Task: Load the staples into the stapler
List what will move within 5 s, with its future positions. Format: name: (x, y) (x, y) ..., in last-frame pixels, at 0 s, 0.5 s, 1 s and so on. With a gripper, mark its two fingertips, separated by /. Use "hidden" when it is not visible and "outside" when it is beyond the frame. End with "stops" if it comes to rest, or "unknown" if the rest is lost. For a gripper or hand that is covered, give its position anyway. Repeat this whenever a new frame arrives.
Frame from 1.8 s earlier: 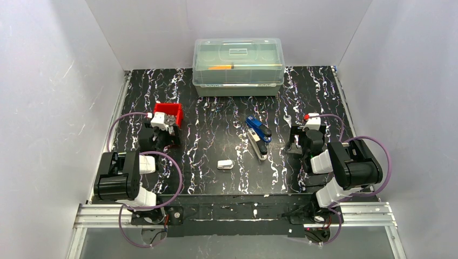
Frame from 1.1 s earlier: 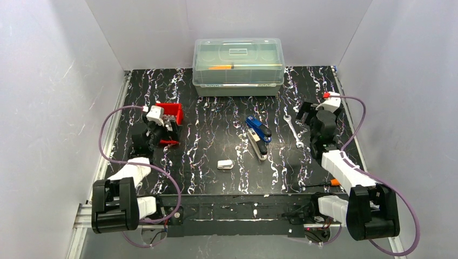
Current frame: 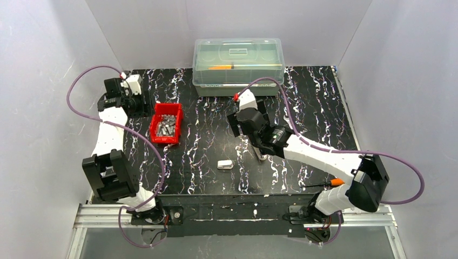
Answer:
red staple bin: (167, 123) (167, 123) (180, 126) (194, 130) (205, 132) (210, 134) (215, 135) (220, 135) stops
left gripper: (149, 117)/(152, 109) (154, 122)/(156, 113) (167, 125)/(169, 117) (180, 129)/(182, 122) (191, 132)/(193, 127) (198, 138)/(199, 134) (203, 139)/(204, 135) (207, 135)/(208, 131) (194, 124)/(202, 118) (179, 120)/(189, 115) (177, 129)/(190, 123)
right gripper: (235, 137)/(258, 131) (235, 137)/(258, 132) (226, 137)/(244, 133) (215, 136)/(229, 134) (217, 135)/(227, 133) (222, 134)/(229, 132) (227, 136)/(232, 134) (230, 134)/(236, 132) (235, 153)/(243, 150) (226, 172)/(229, 159) (226, 171)/(228, 160)

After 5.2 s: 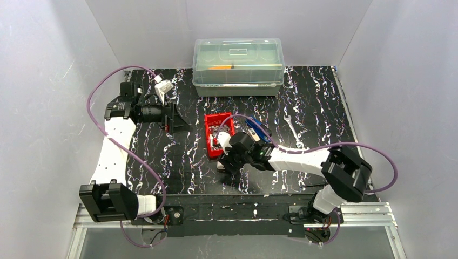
small white stapler: (225, 165) (225, 165) (218, 160) (204, 155) (195, 154) (194, 153) (193, 148) (196, 136) (198, 124) (199, 117) (197, 118)
left gripper: (177, 132)/(191, 127) (173, 141)/(192, 135) (188, 156)/(190, 135) (190, 166)/(194, 140) (191, 169)/(196, 144) (191, 163)/(194, 148) (193, 156)/(195, 144) (196, 143)/(197, 133) (199, 131)/(199, 120) (200, 126)/(201, 112) (202, 133)/(203, 110)
right gripper: (225, 170)/(228, 160) (225, 170)/(227, 161) (219, 165)/(221, 156) (206, 159)/(209, 151) (198, 158)/(200, 150) (198, 158)/(200, 149) (206, 157)/(200, 139) (212, 120)/(216, 115) (211, 117)/(214, 113) (210, 118)/(212, 114) (208, 118)/(210, 114)

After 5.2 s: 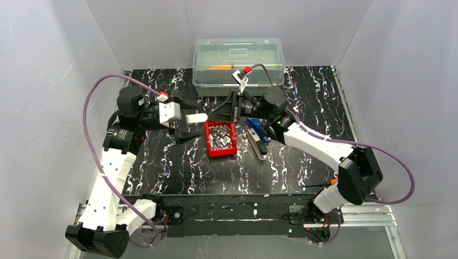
small white stapler: (197, 118) (201, 122) (206, 124) (209, 124) (211, 123) (214, 123) (214, 124) (214, 125) (215, 126) (211, 131) (206, 138)
left gripper: (203, 134)/(203, 109) (203, 137)/(204, 111) (206, 134)/(207, 116) (211, 128)/(211, 120) (210, 128)/(209, 121) (207, 128)/(206, 122) (206, 129)/(204, 123) (205, 130)/(204, 124) (205, 131)/(203, 125) (203, 137)/(202, 130) (201, 143)/(200, 137)
right gripper: (208, 118)/(209, 114) (209, 123)/(210, 118) (210, 126)/(212, 121) (210, 126)/(212, 121) (218, 124)/(220, 121) (228, 122)/(229, 119) (229, 122)/(231, 119) (229, 124)/(231, 121) (230, 126)/(231, 122) (228, 126)/(230, 123) (225, 127)/(229, 125)

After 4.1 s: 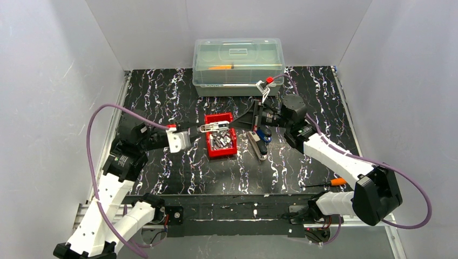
small white stapler: (215, 126) (210, 133) (205, 140) (200, 147) (200, 152) (201, 156) (202, 156) (202, 155) (202, 159) (203, 164) (204, 169)
left gripper: (205, 132)/(203, 125) (203, 138)/(201, 132) (201, 145)/(199, 139) (199, 152)/(197, 145) (199, 156)/(198, 149) (200, 160)/(199, 153) (200, 160)/(200, 153) (200, 160)/(200, 153) (201, 163)/(200, 156) (202, 168)/(201, 161) (202, 172)/(202, 165)
right gripper: (230, 126)/(231, 122) (227, 126)/(230, 124) (224, 127)/(229, 125) (221, 127)/(228, 127) (218, 136)/(224, 135) (218, 140)/(224, 138) (220, 141)/(223, 140) (219, 138)/(222, 137) (219, 135)/(222, 134) (221, 132)/(222, 130) (222, 129)/(223, 127)

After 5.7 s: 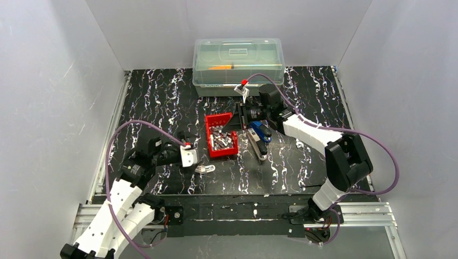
left gripper: (200, 166)/(198, 142) (213, 140)/(205, 123) (217, 135)/(213, 120) (219, 131)/(218, 122) stops

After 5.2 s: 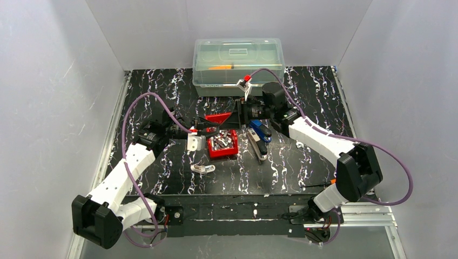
left gripper: (220, 132)/(220, 125) (220, 131)/(220, 125) (220, 129)/(220, 125) (220, 128)/(220, 123) (220, 127)/(220, 122) (215, 128)/(213, 125) (196, 133)/(203, 124) (187, 136)/(200, 123) (186, 138)/(199, 124) stops
right gripper: (219, 128)/(220, 126) (217, 128)/(218, 125) (213, 128)/(215, 125) (213, 126)/(214, 123) (213, 124)/(214, 120) (219, 125)/(221, 122) (224, 132)/(228, 130) (223, 140)/(229, 138) stops

